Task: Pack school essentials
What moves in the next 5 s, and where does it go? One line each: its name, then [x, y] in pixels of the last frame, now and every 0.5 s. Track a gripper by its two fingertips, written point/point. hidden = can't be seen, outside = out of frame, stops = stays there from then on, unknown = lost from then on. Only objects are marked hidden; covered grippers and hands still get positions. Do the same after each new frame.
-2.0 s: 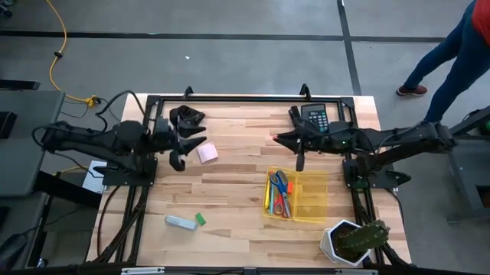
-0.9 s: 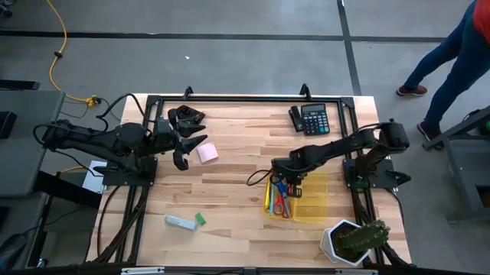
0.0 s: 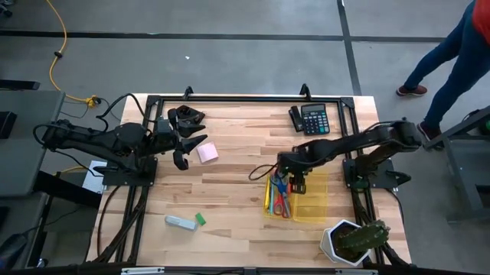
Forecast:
robot's left gripper: [206, 127]/[207, 135] [206, 127]/[207, 135] [206, 128]/[207, 136] [215, 157]/[215, 165] [207, 215]/[203, 221] [206, 221]/[201, 227] [205, 219]/[200, 225] [206, 215]/[202, 222] [200, 218]/[198, 223] [197, 220]/[196, 224] [198, 219]/[198, 220]
robot's right gripper: [291, 182]/[292, 172] [261, 153]/[262, 142] [259, 146]/[260, 133] stops

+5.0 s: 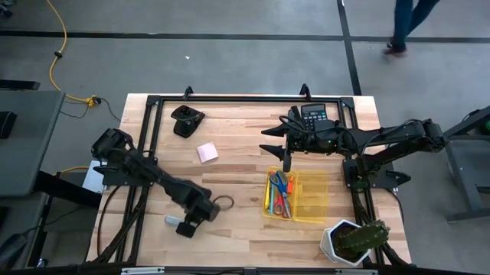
green eraser: hidden hidden hidden [226, 133] [242, 139] [241, 138] [245, 138] [263, 138] [275, 144] [276, 153] hidden
robot's left gripper: [198, 219]/[198, 220] [221, 166]/[221, 166] [215, 132]/[215, 132] [230, 133]/[230, 133] [246, 139]/[246, 139] [244, 136]/[244, 137] [244, 134]/[244, 137] [213, 118]/[213, 127] [201, 121]/[200, 130] [203, 122]/[202, 131] [205, 123]/[205, 132]
robot's right gripper: [259, 145]/[261, 133] [259, 146]/[261, 134] [259, 147]/[261, 135] [248, 151]/[250, 140] [237, 148]/[239, 137] [240, 143]/[240, 140] [240, 141]/[240, 141] [264, 139]/[264, 139] [275, 141]/[275, 141] [278, 163]/[278, 163] [281, 198]/[281, 198]

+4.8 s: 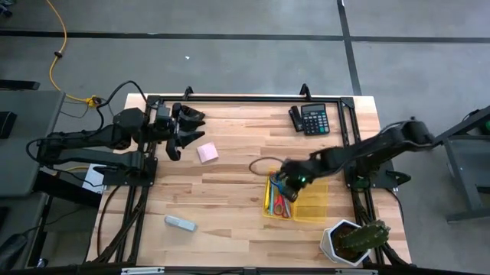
robot's left gripper: [205, 123]/[205, 132] [205, 123]/[205, 132] [205, 123]/[205, 132] [205, 123]/[205, 132] [205, 123]/[204, 132] [205, 123]/[205, 132] [206, 125]/[205, 134] [205, 121]/[206, 129] [208, 135]/[212, 141] [207, 140]/[210, 146] [210, 141]/[212, 147]
robot's right gripper: [284, 188]/[284, 188] [275, 202]/[275, 202] [275, 197]/[277, 197] [274, 190]/[281, 189] [273, 194]/[280, 193] [260, 164]/[262, 158] [263, 132]/[264, 121] stops

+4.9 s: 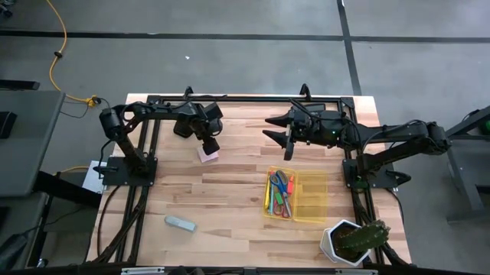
pink sticky note pad: [207, 153] [207, 153] [208, 154] [210, 149] [216, 131] [221, 112] [229, 114] [238, 115] [243, 118] [244, 121] [250, 126]
robot's left gripper: [210, 141]/[213, 147] [210, 145]/[211, 150] [210, 145]/[211, 149] [213, 142]/[213, 142] [213, 126]/[213, 126] [210, 107]/[210, 107] [214, 106]/[214, 106] [226, 109]/[226, 109] [233, 114]/[233, 114] [234, 115]/[234, 115] [228, 113]/[229, 115]
robot's right gripper: [263, 131]/[265, 121] [263, 131]/[265, 122] [263, 132]/[265, 122] [263, 132]/[265, 122] [263, 133]/[265, 123] [263, 133]/[265, 123] [257, 134]/[260, 126] [249, 129]/[253, 120] [247, 124]/[253, 116] [247, 123]/[248, 120] [250, 123]/[250, 122]

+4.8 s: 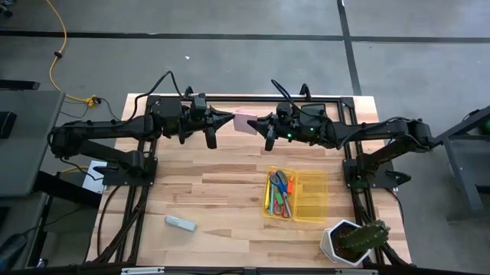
pink sticky note pad: [245, 122] [257, 133] [269, 143] [272, 148] [281, 176] [278, 188] stops
robot's left gripper: [234, 115]/[234, 115] [203, 107]/[205, 114] [199, 123]/[198, 132] stops
robot's right gripper: [247, 122]/[248, 121] [269, 122]/[269, 122] [274, 141]/[274, 141] [274, 142]/[274, 142] [285, 175]/[285, 175] [278, 186]/[278, 186] [277, 184]/[279, 185] [283, 182]/[289, 182] [277, 163]/[279, 160] [273, 132]/[274, 124] [277, 132]/[277, 131]

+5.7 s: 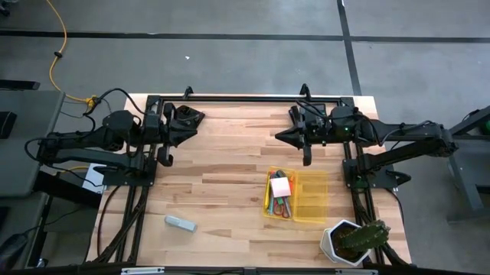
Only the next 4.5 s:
robot's left gripper: [197, 132]/[197, 132] [194, 133]/[194, 133] [191, 146]/[191, 146] [193, 151]/[193, 151] [194, 155]/[194, 155] stops
robot's right gripper: [275, 136]/[275, 136] [275, 138]/[275, 138] [276, 140]/[276, 140] [276, 140]/[276, 140] [276, 141]/[276, 141] [297, 145]/[297, 145] [311, 149]/[311, 149] [312, 153]/[312, 153] [307, 158]/[307, 158] [307, 156]/[307, 156]

